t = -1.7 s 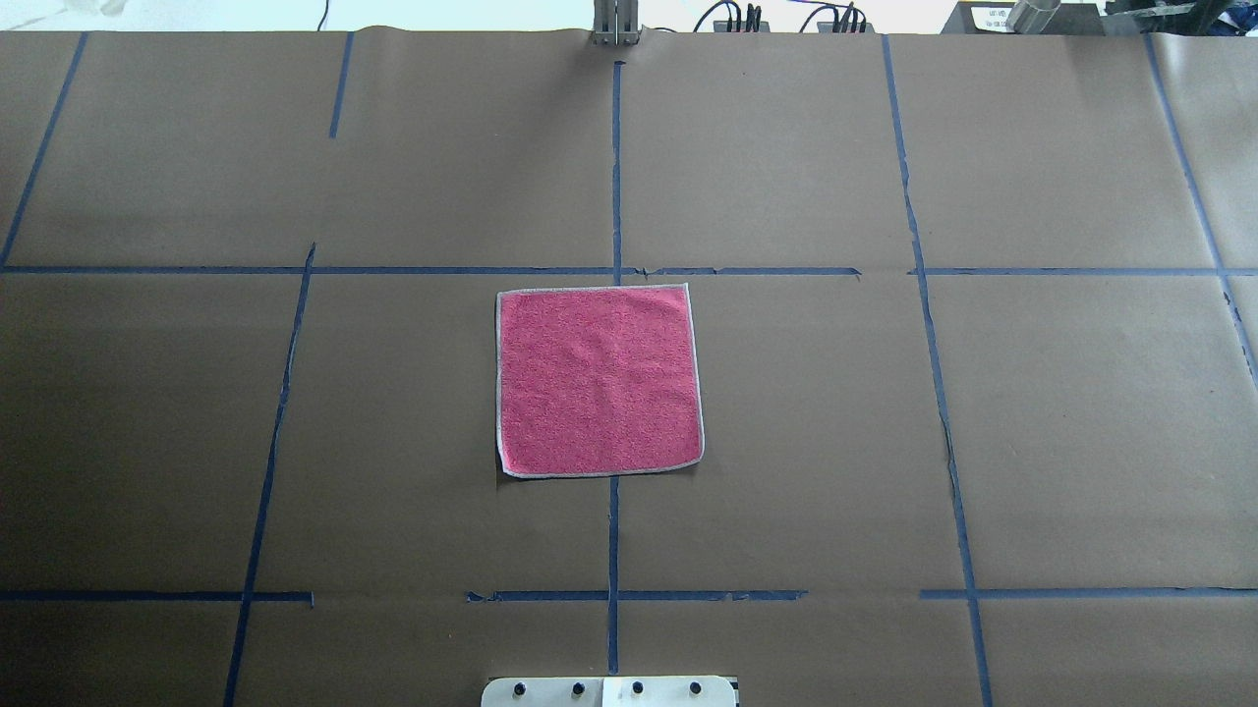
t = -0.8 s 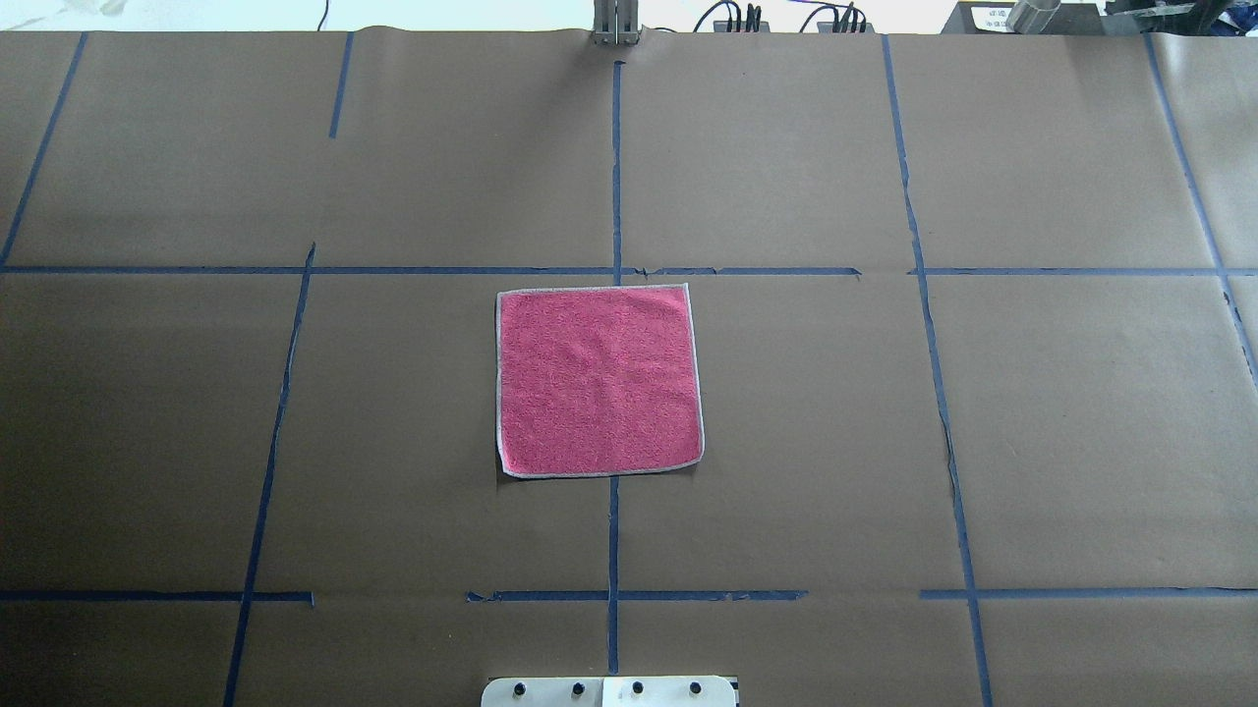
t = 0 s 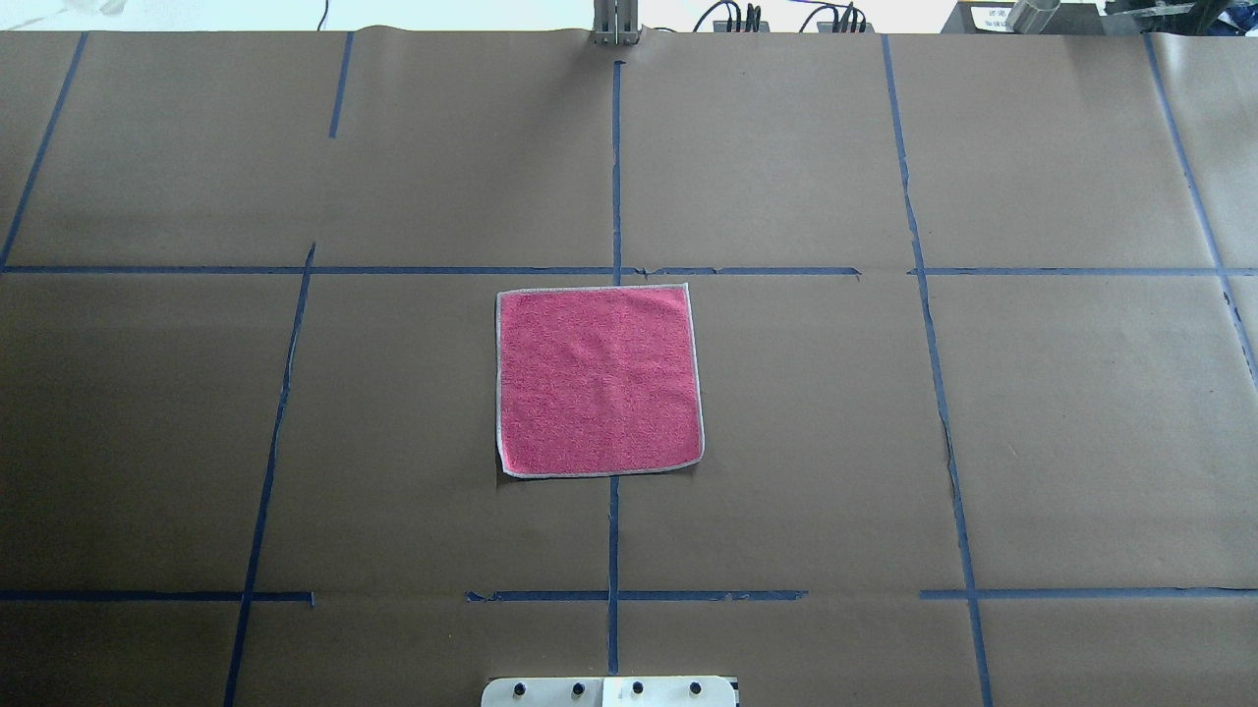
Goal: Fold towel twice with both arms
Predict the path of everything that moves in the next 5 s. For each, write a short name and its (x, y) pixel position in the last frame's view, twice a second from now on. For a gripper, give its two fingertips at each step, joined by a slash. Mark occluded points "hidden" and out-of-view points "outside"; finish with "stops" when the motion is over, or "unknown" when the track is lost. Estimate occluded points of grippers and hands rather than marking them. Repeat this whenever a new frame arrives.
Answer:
robot's left gripper: outside (112, 295)/(196, 284) (378, 410)/(459, 387) (456, 484)/(527, 460) (475, 484)/(523, 468) (484, 481)/(518, 470) (494, 478)/(508, 473) (503, 469)/(504, 468) (503, 456)/(504, 456) stops
robot's right gripper: outside outside (1002, 230)/(1073, 237) (862, 287)/(932, 301) (809, 315)/(879, 331) (800, 319)/(870, 335) (799, 320)/(869, 336) (786, 336)/(857, 352) (723, 388)/(793, 412) (672, 445)/(739, 472) (682, 468)/(723, 484)

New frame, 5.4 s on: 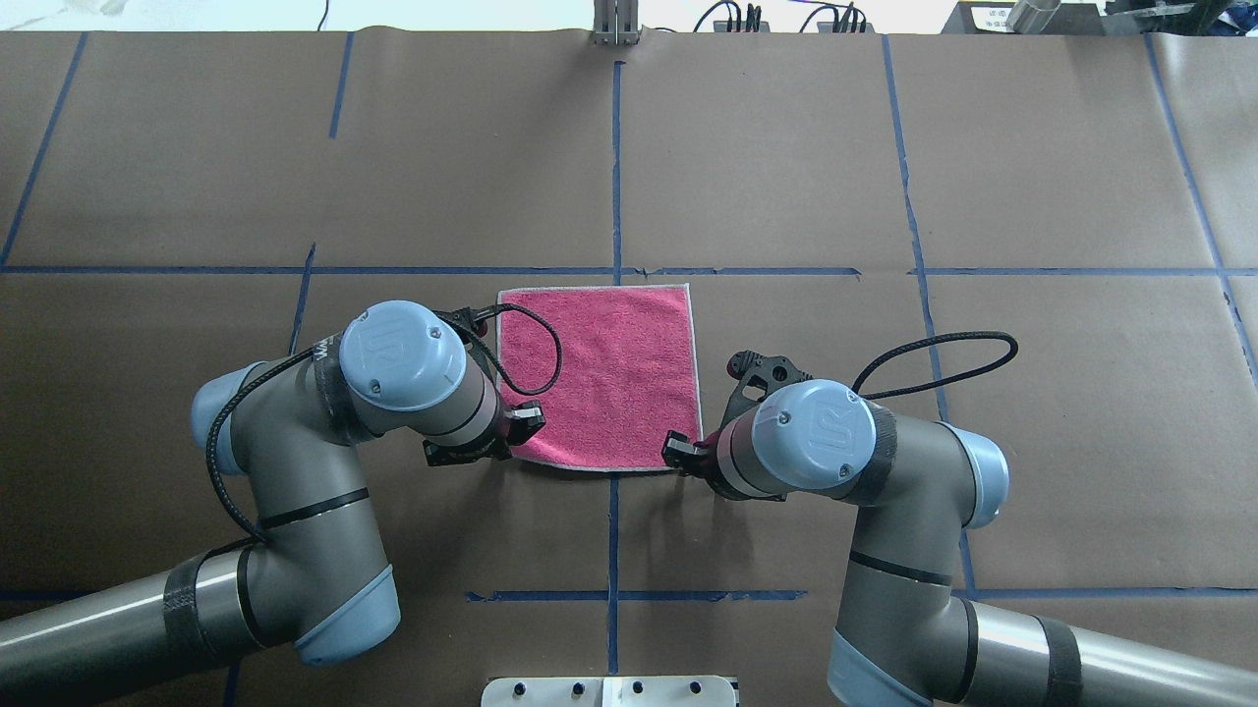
pink and grey towel: (600, 379) (600, 377) (600, 377) (600, 377) (597, 366) (595, 353) (594, 342) (594, 336) (595, 310) stops
robot's left gripper: (502, 453)/(502, 453) (500, 453)/(501, 453) (499, 454)/(500, 453) (499, 454)/(500, 453) (498, 425)/(499, 425) (493, 375)/(494, 375) (497, 351)/(498, 351) (501, 315)/(502, 315) (467, 259)/(505, 242) (454, 267)/(518, 237) (473, 331)/(525, 294)
robot's right gripper: (685, 469)/(719, 482) (683, 465)/(716, 478) (683, 462)/(714, 474) (689, 463)/(698, 467) (682, 433)/(683, 433) (687, 376)/(688, 376) (667, 331)/(667, 332) (674, 284)/(675, 284) (672, 223)/(698, 240) (681, 179)/(739, 216) (735, 150)/(804, 178)

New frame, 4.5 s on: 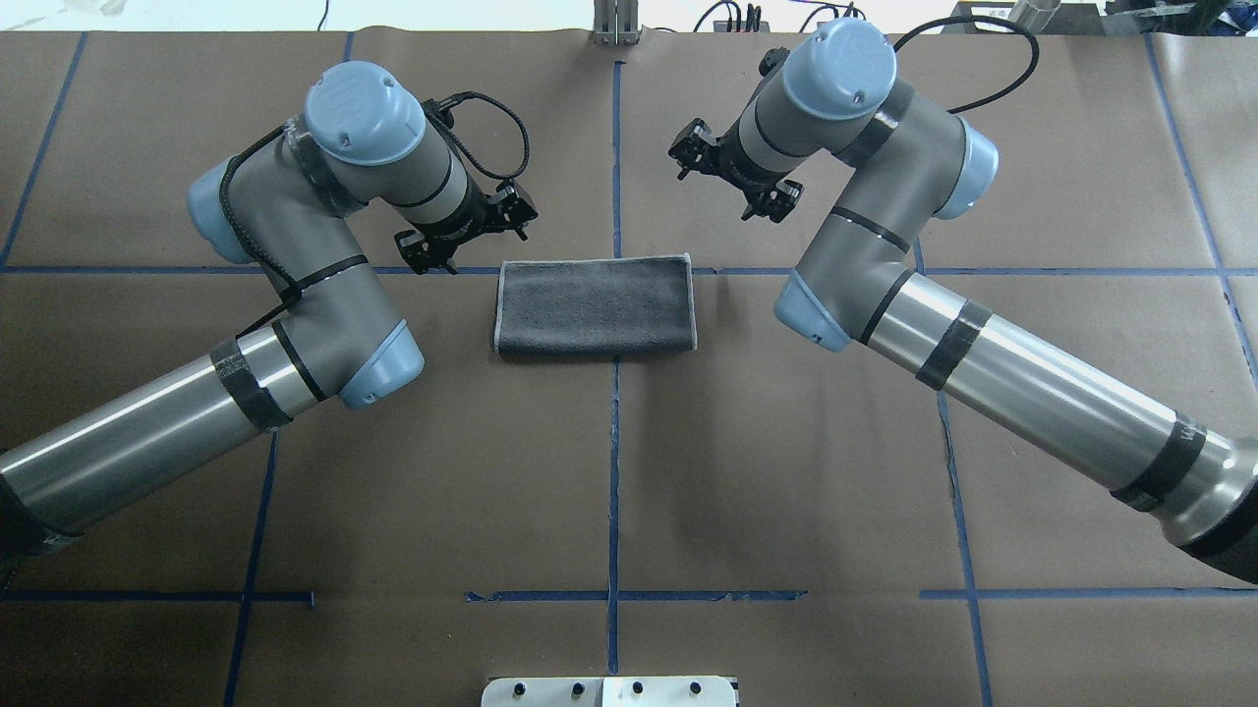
pink and grey towel: (596, 308) (596, 308) (596, 308) (605, 309) (621, 310) (646, 309) (670, 301) (677, 295) stops
robot's left gripper: (455, 271)/(518, 240) (474, 335)/(526, 298) (489, 360)/(530, 330) (506, 351)/(517, 344) (542, 337)/(543, 336) (657, 300)/(658, 299) (715, 282)/(716, 281) (722, 277)/(757, 253) (628, 271)/(692, 227) (409, 281)/(488, 252) (126, 257)/(215, 241)
robot's right gripper: (685, 176)/(743, 213) (739, 149)/(808, 176) (769, 140)/(841, 164) (772, 139)/(845, 163) (793, 149)/(866, 170) (897, 190)/(972, 205) (968, 223)/(1043, 231) (981, 219)/(1057, 227) (1055, 222)/(1131, 220) (1209, 245)/outside outside

